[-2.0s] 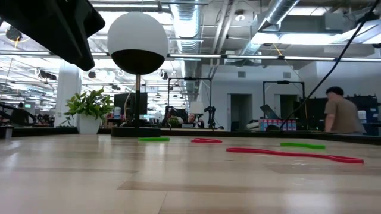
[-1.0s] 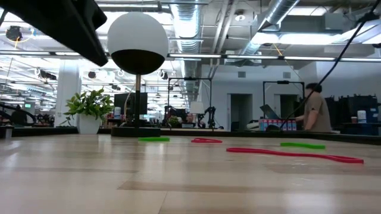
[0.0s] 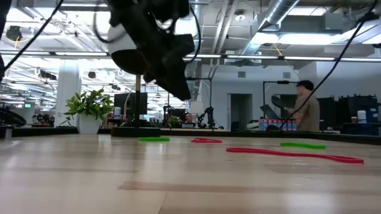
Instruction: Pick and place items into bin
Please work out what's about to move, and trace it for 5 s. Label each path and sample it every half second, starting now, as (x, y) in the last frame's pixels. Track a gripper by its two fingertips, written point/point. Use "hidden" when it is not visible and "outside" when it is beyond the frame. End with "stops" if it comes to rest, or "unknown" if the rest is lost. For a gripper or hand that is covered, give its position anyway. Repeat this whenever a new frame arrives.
red rubber band: (207, 140) (207, 140) (207, 140) (207, 140) (208, 140) (210, 140) (210, 140) (199, 108) (163, 51) (111, 28) (95, 34)
robot's left gripper: (185, 99)/(188, 98) (187, 111)/(190, 110) (188, 112)/(192, 110) (191, 139)/(195, 139) (197, 134)/(201, 134) (200, 143)/(205, 143) (201, 151)/(202, 151) (222, 89)/(222, 89) (160, 59)/(160, 59) (109, 7)/(109, 7) (97, 17)/(97, 17)
robot's right gripper: outside outside outside outside outside outside outside outside outside outside (67, 45)/(80, 59)

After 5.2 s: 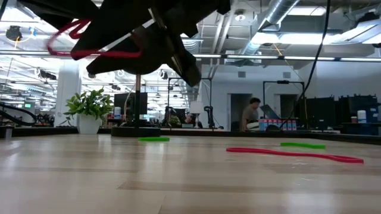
red rubber band: (92, 39) (92, 51) (71, 56) (73, 57) (73, 57) (82, 65) (100, 83) (103, 100) (105, 112) hidden hidden
robot's left gripper: (97, 16)/(97, 16) (91, 28)/(91, 28) (73, 41)/(73, 41) (63, 42)/(63, 42) (75, 41)/(75, 41) (76, 42)/(75, 42) (84, 45)/(76, 37) (87, 46)/(79, 39) (77, 53)/(67, 46) stops
robot's right gripper: (75, 56)/(87, 68) (74, 53)/(86, 65) (75, 53)/(87, 65) (75, 53)/(87, 65) (81, 59)/(81, 60) (81, 59)/(81, 59) (84, 60)/(84, 60) (92, 69)/(93, 70) (95, 72)/(95, 72) (206, 24)/(206, 24) outside

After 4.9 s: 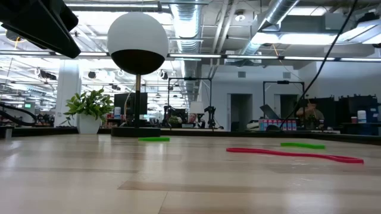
robot's left gripper: (76, 54)/(66, 47) (76, 54)/(66, 47) (84, 55)/(75, 49) (86, 57)/(78, 50) (88, 57)/(80, 51) (87, 57)/(79, 51) (83, 64)/(76, 60) stops
robot's right gripper: outside outside outside outside (376, 18)/(375, 22) (298, 117)/(297, 116) (285, 146)/(283, 145) (293, 158)/(292, 156) (289, 124)/(288, 124) (308, 172)/(305, 168) (290, 167)/(290, 167)

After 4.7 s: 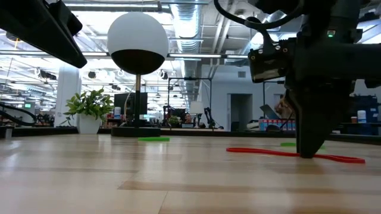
robot's left gripper: (84, 64)/(76, 60) (84, 64)/(76, 60) (82, 66)/(74, 62) (81, 67)/(73, 63) (81, 67)/(74, 62) (81, 67)/(74, 63) (81, 67)/(74, 63) (79, 68)/(71, 63) (76, 68)/(67, 64) (78, 68)/(70, 63) (82, 67)/(75, 63)
robot's right gripper: (300, 170)/(298, 167) (285, 165)/(285, 165) outside outside outside outside outside (326, 89)/(327, 85) (306, 79)/(311, 79) (296, 128)/(301, 130) (300, 153)/(305, 152)

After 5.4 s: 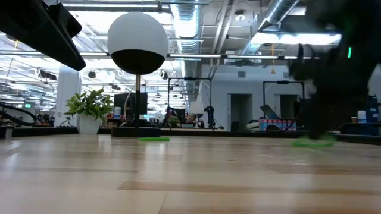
robot's left gripper: (82, 67)/(74, 63) (81, 67)/(73, 63) (79, 67)/(71, 63) (80, 67)/(72, 62) (102, 60)/(98, 58) (150, 96)/(153, 97) (159, 109)/(162, 109) (157, 124)/(160, 125) (153, 133)/(155, 133) (147, 136)/(150, 137) (147, 136)/(150, 136)
robot's right gripper: (310, 140)/(310, 140) outside outside outside outside (348, 31)/(344, 42) (326, 37)/(324, 46) (325, 36)/(324, 46) (315, 42)/(314, 50) stops

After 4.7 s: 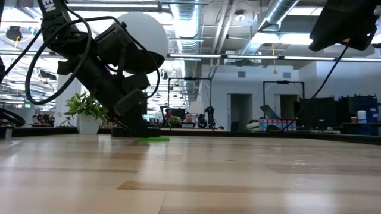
green rubber band: (154, 139) (154, 139) (155, 139) (154, 139) (186, 76) (195, 42) (182, 46) (172, 44) (169, 32) (163, 32) (155, 44)
robot's left gripper: (147, 136)/(150, 136) (147, 136)/(149, 136) (149, 141)/(152, 141) (154, 148)/(154, 148) (198, 81)/(198, 81) (204, 20)/(204, 20) (193, 21)/(193, 21) (185, 26)/(185, 26) (183, 18)/(183, 18) (185, 9)/(185, 9) (175, 39)/(175, 39)
robot's right gripper: (314, 42)/(314, 50) (314, 42)/(314, 50) (314, 41)/(314, 50) (311, 41)/(310, 49) (294, 37)/(295, 45) (257, 1)/(257, 13) (191, 3)/(193, 16) (178, 1)/(177, 18) (193, 4)/(192, 23) (178, 34)/(179, 48) (184, 45)/(185, 57)

